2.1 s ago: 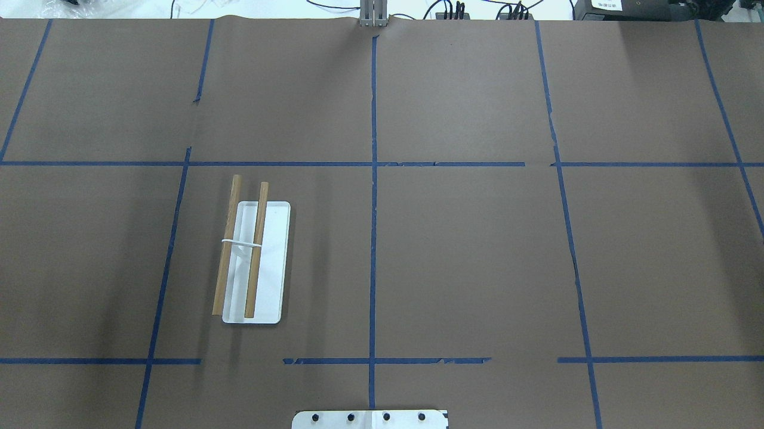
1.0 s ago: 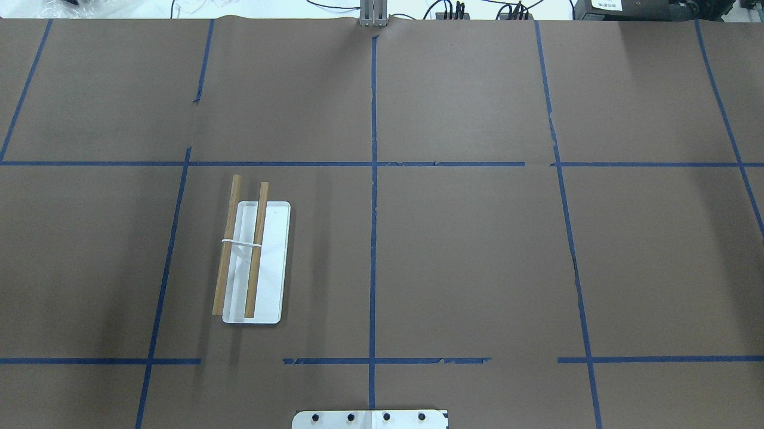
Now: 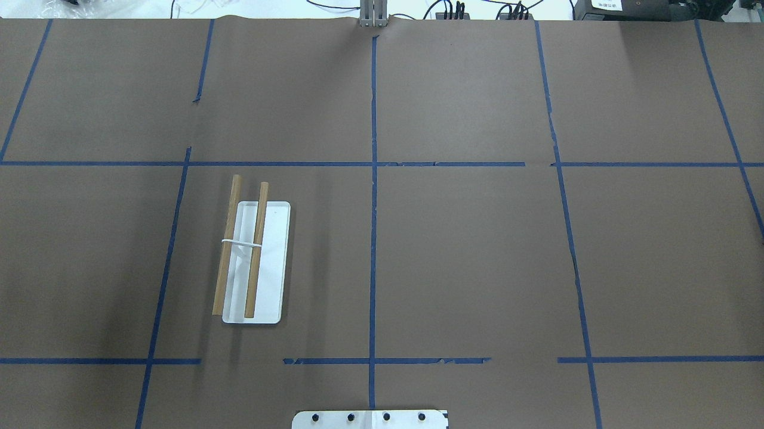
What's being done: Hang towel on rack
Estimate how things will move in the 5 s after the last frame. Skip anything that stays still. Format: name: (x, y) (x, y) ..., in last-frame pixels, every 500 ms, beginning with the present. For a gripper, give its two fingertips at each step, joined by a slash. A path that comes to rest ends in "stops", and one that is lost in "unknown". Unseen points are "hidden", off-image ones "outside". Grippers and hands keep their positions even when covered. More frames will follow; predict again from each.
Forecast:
purple towel: hidden hidden hidden (759, 209) (731, 147) (646, 79) (523, 77) (418, 75) (381, 83) (368, 84) (364, 83)
robot's left gripper: outside outside outside outside outside outside outside/(26, 68) (101, 95)/(136, 65) (206, 131)/(232, 85) (265, 127)/(279, 69) (295, 126)/(302, 61)
robot's right gripper: outside outside outside outside outside (666, 48)/(669, 50) (539, 46)/(542, 50) (439, 48)/(441, 55) (409, 62)/(410, 69) (399, 61)/(400, 68) (398, 60)/(399, 67)

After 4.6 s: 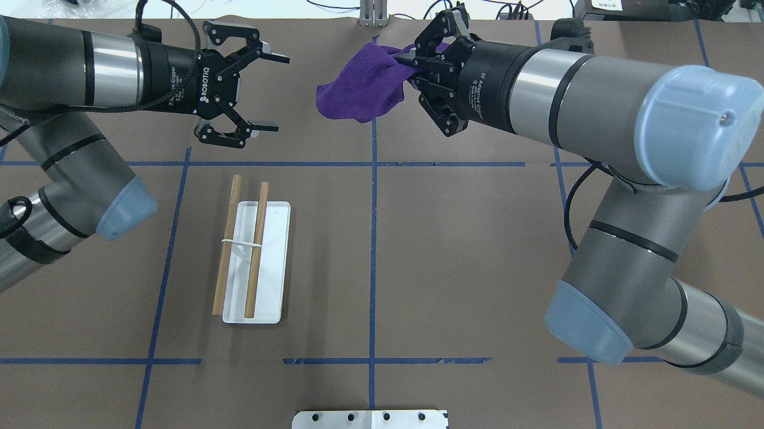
purple towel: (365, 83) (364, 82) (363, 81) (362, 85) (363, 90) (369, 101) (375, 112) (341, 129) (313, 132) (315, 117) (299, 139)
robot's left gripper: (277, 124)/(287, 63) (305, 130)/(311, 64) (318, 136)/(323, 70) (322, 137)/(327, 72) (327, 127)/(331, 82) (331, 105)/(331, 103) (326, 91)/(326, 90) (325, 85)/(325, 84) (313, 64)/(313, 62) (295, 31)/(295, 30) (280, 36)/(281, 35)
robot's right gripper: (399, 61)/(399, 68) (398, 59)/(398, 67) (397, 59)/(398, 66) (395, 63)/(395, 71) (394, 66)/(395, 73) (397, 68)/(398, 76) (406, 88)/(408, 97) (424, 108)/(438, 148) (476, 115)/(505, 156) (534, 114)/(576, 135) (606, 118)/(659, 120)

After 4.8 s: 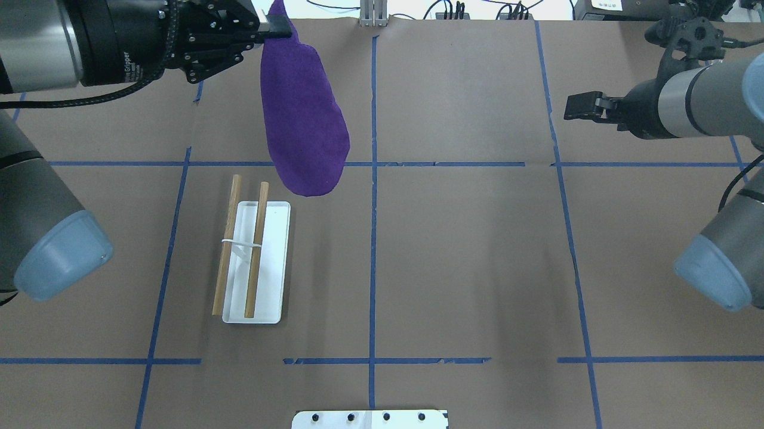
purple towel: (302, 114) (295, 169) (289, 225) (263, 250) (228, 244) (223, 247) (238, 252) (250, 254) stops
robot's left gripper: (287, 29)/(288, 28) (284, 77)/(285, 76) (274, 158)/(275, 158) (227, 207)/(228, 207) (129, 196)/(130, 195) (120, 204)/(122, 203) (86, 211)/(128, 196) (57, 200)/(125, 189) (1, 132)/(73, 142) outside outside
robot's right gripper: (569, 114)/(618, 124) (666, 135)/(721, 128) (750, 159)/outside outside outside outside outside outside outside outside outside

